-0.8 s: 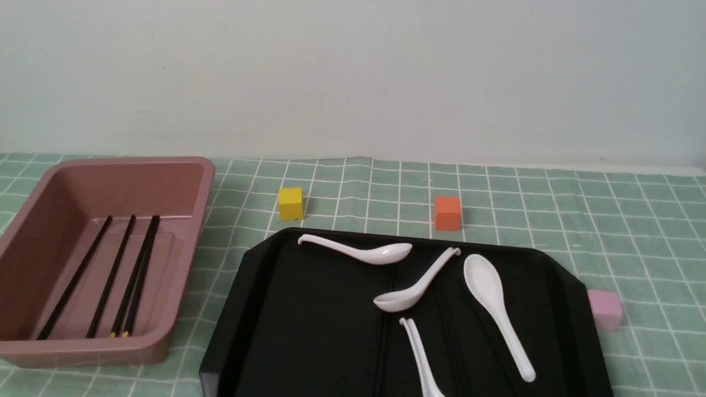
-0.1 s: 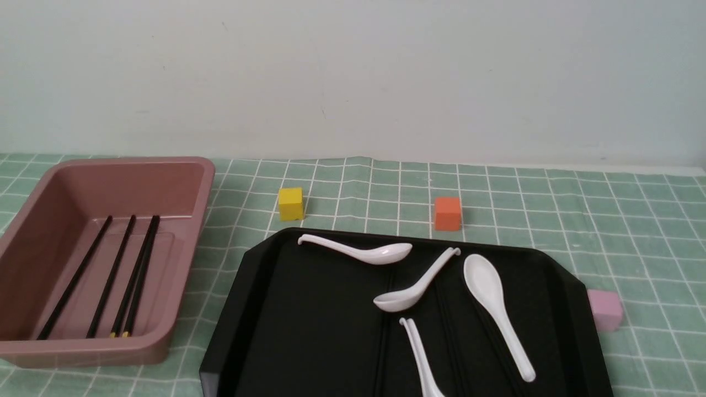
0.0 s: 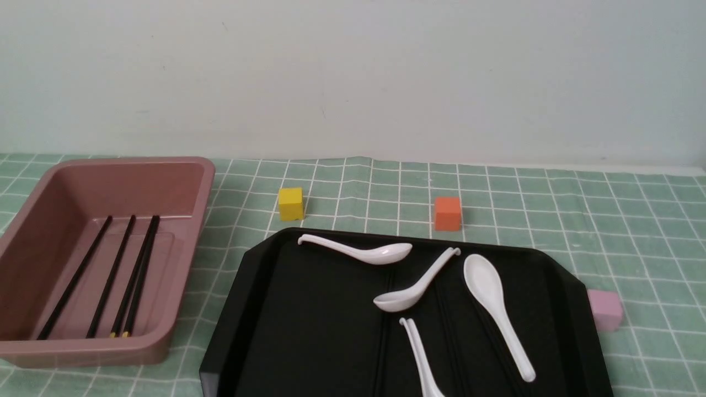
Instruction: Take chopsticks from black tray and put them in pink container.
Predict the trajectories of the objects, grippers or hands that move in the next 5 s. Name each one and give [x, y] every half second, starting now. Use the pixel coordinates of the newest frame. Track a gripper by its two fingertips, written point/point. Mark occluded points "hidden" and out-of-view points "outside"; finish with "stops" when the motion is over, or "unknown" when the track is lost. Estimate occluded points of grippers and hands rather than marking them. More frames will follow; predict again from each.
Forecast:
black chopstick with gold tip: [379, 351] [379, 351] [379, 351] [379, 351] hidden hidden hidden [236, 228] [141, 220] [80, 240] [83, 276]
black chopstick with gold tip: [385, 351] [385, 351] [385, 351] [385, 351] hidden hidden hidden [242, 228] [146, 220] [103, 234] [130, 260]
white soup spoon: [416, 287] [416, 287] [416, 287] [416, 287] [416, 287] [419, 287] [432, 290] stops
robot's left gripper: outside outside [23, 359]/[20, 355] [145, 342]/[145, 342] outside [359, 393]/outside outside [318, 339]/[332, 339] [86, 254]/[101, 250] [87, 281]/[110, 272] [27, 252]/[38, 249]

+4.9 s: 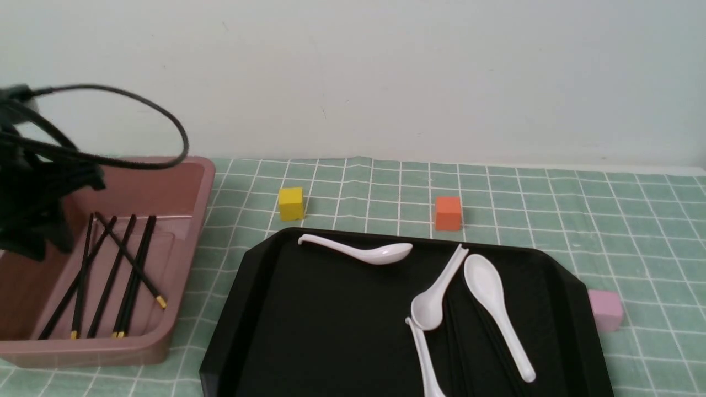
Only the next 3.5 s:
robot's left gripper: [41, 252]/[63, 246] [27, 329]/[27, 329] outside outside outside outside outside outside

